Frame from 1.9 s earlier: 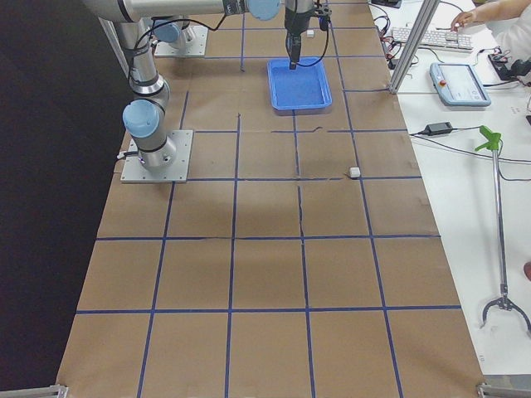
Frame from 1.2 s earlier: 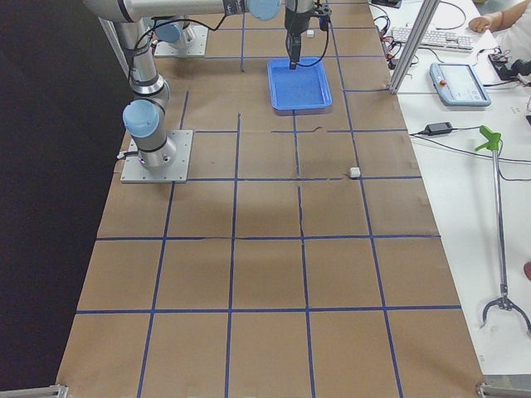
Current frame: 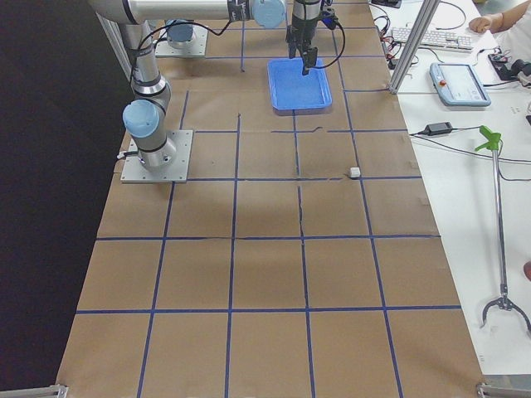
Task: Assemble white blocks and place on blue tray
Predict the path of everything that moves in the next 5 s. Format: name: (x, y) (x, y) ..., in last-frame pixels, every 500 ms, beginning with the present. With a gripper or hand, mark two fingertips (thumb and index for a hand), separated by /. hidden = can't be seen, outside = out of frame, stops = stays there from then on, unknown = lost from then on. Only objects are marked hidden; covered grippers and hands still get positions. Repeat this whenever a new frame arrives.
white block: hidden hidden hidden (318, 32) (310, 51) (301, 71) (298, 78) (296, 80) stops
robot's left gripper: (311, 21)/(311, 30) (311, 29)/(311, 38) (313, 32)/(313, 35) (319, 30)/(318, 34) (318, 53)/(313, 56) (306, 74)/(299, 75) (300, 80)/(293, 81) (300, 82)/(291, 83) (305, 64)/(286, 66) (291, 19)/(272, 21) outside
robot's right gripper: (293, 59)/(305, 75) (304, 84)/(325, 95) (330, 114)/(356, 118) (354, 144)/(380, 143) (350, 162)/(374, 161) (346, 170)/(369, 168) (341, 172)/(362, 171) (343, 172)/(358, 171) (349, 172)/(358, 171) (351, 157)/(360, 157) (336, 130)/(345, 130)

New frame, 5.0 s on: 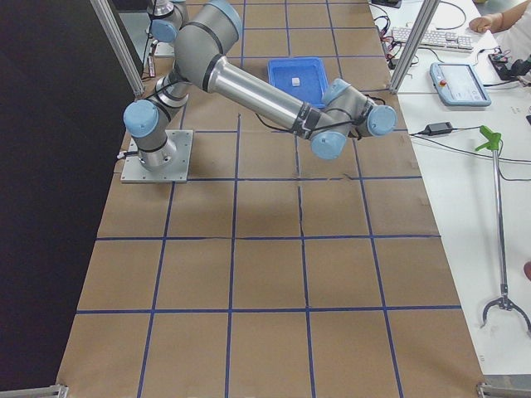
robot's right gripper: (334, 128)/(343, 128) (314, 103)/(322, 103) (302, 89)/(310, 89) (295, 85)/(303, 85) (294, 87)/(301, 87) stops

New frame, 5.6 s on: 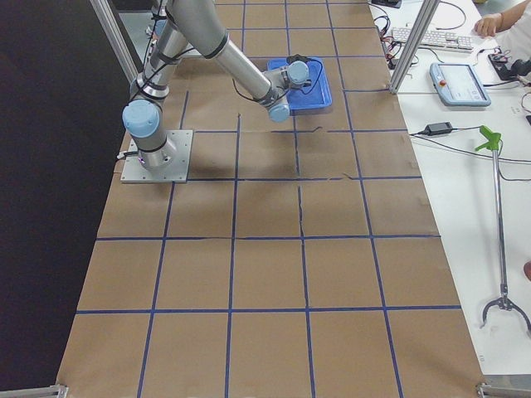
human hand: (477, 29)/(476, 33) (476, 29)/(476, 33) (478, 28)/(476, 32) (479, 22)/(478, 24) (478, 15)/(480, 14) (478, 9)/(481, 4) stops
robot's right gripper: (291, 86)/(298, 86) (291, 85)/(298, 86) (292, 85)/(299, 85) (290, 85)/(300, 86) (291, 84)/(302, 85) (297, 78)/(316, 80) (304, 75)/(324, 81) (304, 74)/(322, 87) (301, 67)/(308, 84) (296, 51)/(295, 67) (295, 50)/(294, 66)

